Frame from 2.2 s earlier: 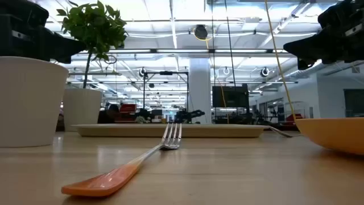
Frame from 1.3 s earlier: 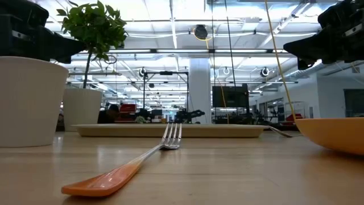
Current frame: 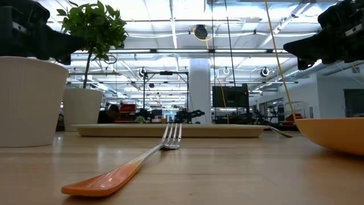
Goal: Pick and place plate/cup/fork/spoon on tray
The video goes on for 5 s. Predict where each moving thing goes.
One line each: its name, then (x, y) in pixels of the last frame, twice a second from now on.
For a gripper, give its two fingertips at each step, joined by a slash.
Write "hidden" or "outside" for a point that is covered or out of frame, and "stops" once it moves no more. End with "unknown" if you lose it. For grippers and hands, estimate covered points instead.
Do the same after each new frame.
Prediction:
beige cup: (30, 101) (30, 101) (30, 101) (30, 101) (30, 101) (30, 101) (30, 101) (42, 87) (75, 50) (100, 35) (117, 54)
robot's left gripper: (86, 43)/(85, 42) (82, 13)/(80, 11) outside outside outside (24, 25)/outside (24, 70)/outside (10, 72)/(6, 72) (20, 32)/(17, 31) outside (130, 34)/(130, 34)
robot's right gripper: (286, 51)/(286, 51) (286, 51)/(286, 51) (286, 51)/(286, 51) (286, 51)/(286, 51) (287, 19)/(287, 19) (288, 9)/(288, 9) outside outside outside outside outside

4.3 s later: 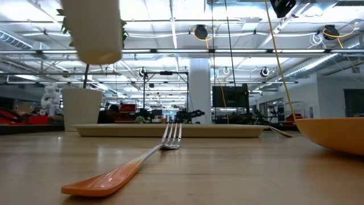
beige cup: (94, 27) (110, 46) (127, 65) (139, 84) (137, 98) (135, 104) (133, 108) (133, 113) stops
robot's left gripper: outside (120, 19)/(120, 19) (133, 50)/(133, 50) (135, 71)/(135, 71) (130, 89)/(130, 89) (130, 92)/(130, 92) (130, 98)/(129, 99) (130, 101)/(129, 102) (132, 100)/(130, 102) (141, 60)/(141, 63) (121, 14)/(112, 5)

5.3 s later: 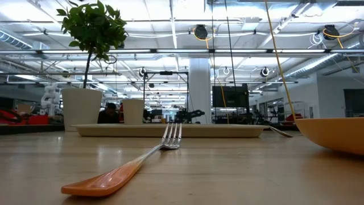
orange plate: (338, 135) (338, 135) (336, 130) (325, 108) (314, 85) (281, 50) (206, 39) (163, 46) (162, 91) (164, 113) (165, 117)
robot's right gripper: outside outside outside outside outside outside (229, 22)/(229, 22) (167, 32)/(167, 32) (162, 84)/(162, 84) (164, 107)/(164, 107) (166, 114)/(166, 114)

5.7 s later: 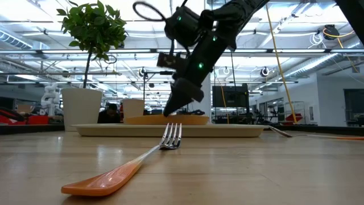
fork with orange handle: (132, 165) (132, 165) (132, 165) (132, 165) (132, 165) (138, 163) (168, 153) (197, 142) (218, 132) (232, 123) (233, 121)
robot's left gripper: outside outside (105, 22)/(90, 16) (130, 50)/(100, 50) (171, 127)/(136, 144) (171, 149)/(140, 158) (162, 150)/(161, 151) (189, 141)/(188, 141) (208, 131)/(208, 132) (220, 125)/(220, 125) (221, 123)/(221, 124)
robot's right gripper: (165, 113)/(165, 112) (174, 59)/(175, 60) (199, 28)/(199, 32) (229, 47)/(228, 53) (262, 51)/(256, 59) (285, 56)/(276, 64) (296, 55)/(285, 64) (240, 84)/(238, 87) (241, 116)/(237, 116) (233, 129)/(232, 128) (233, 129)/(233, 129)

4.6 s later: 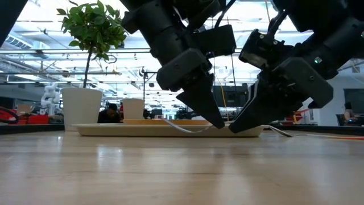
fork with orange handle: (234, 121) (233, 121) (237, 102) (217, 96) (232, 101) (245, 113) (243, 119) (236, 118) hidden hidden hidden
robot's left gripper: (220, 124)/(220, 124) (220, 123)/(220, 124) (186, 55)/(185, 51) (137, 23)/(136, 21) (100, 44)/(99, 43) (106, 40)/(104, 39) (121, 32)/(120, 30) (126, 33)/(125, 32) (127, 32)/(126, 31) (128, 31)/(127, 28) (142, 20)/(142, 17)
robot's right gripper: (233, 129)/(233, 128) (233, 129)/(233, 129) (225, 108)/(225, 108) (210, 100)/(211, 101) (225, 107)/(225, 107) (235, 115)/(235, 115) (232, 123)/(232, 123) (229, 123)/(230, 124) (223, 124)/(228, 125) (219, 96)/(220, 97) (241, 128)/(241, 128)

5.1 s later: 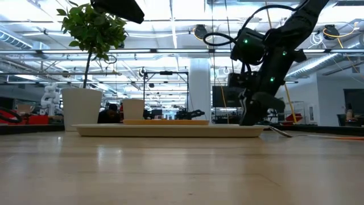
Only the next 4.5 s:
robot's left gripper: (143, 21)/(143, 18) (142, 21)/(142, 17) (145, 16)/(145, 11) (146, 14)/(146, 10) (149, 10)/(149, 5) stops
robot's right gripper: (240, 131)/(240, 131) (236, 131)/(236, 131) (230, 130)/(230, 130) (227, 113)/(227, 113) (232, 132)/(232, 132) (229, 134)/(229, 134) (225, 128)/(225, 128) (222, 121)/(222, 121) (223, 132)/(223, 132) (223, 133)/(223, 133)

